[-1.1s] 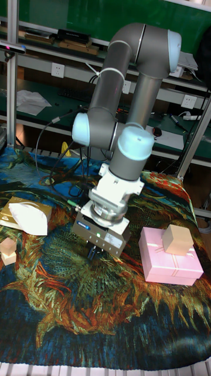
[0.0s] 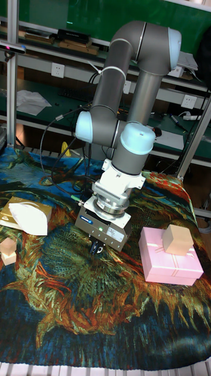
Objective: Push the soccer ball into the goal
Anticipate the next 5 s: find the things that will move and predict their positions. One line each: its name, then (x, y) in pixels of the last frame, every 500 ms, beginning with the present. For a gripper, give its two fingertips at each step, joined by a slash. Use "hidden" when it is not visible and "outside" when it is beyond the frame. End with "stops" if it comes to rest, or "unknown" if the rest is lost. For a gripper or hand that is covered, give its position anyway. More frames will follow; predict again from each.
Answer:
black and white soccer ball: (97, 248) (97, 246) (97, 241) (97, 238) (98, 237) (98, 236) (98, 236) (98, 235) (98, 235) (98, 230) (98, 226)
robot gripper: (91, 253)/(94, 254) (91, 251)/(94, 252) (92, 247)/(95, 248) (93, 244)/(96, 245) (94, 243)/(97, 244) (94, 242)/(97, 243) (94, 241)/(97, 243) (95, 241)/(98, 242) (95, 241)/(98, 242) (95, 238)/(98, 239) (96, 235)/(99, 236)

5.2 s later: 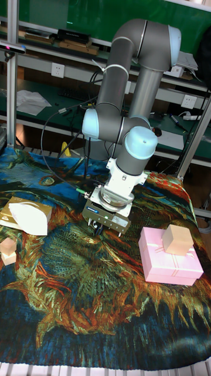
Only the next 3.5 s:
robot gripper: (96, 234)/(99, 235) (97, 227)/(100, 228) (100, 218)/(103, 219) (101, 211)/(105, 212) (103, 206)/(106, 207) (103, 203)/(107, 204) stops

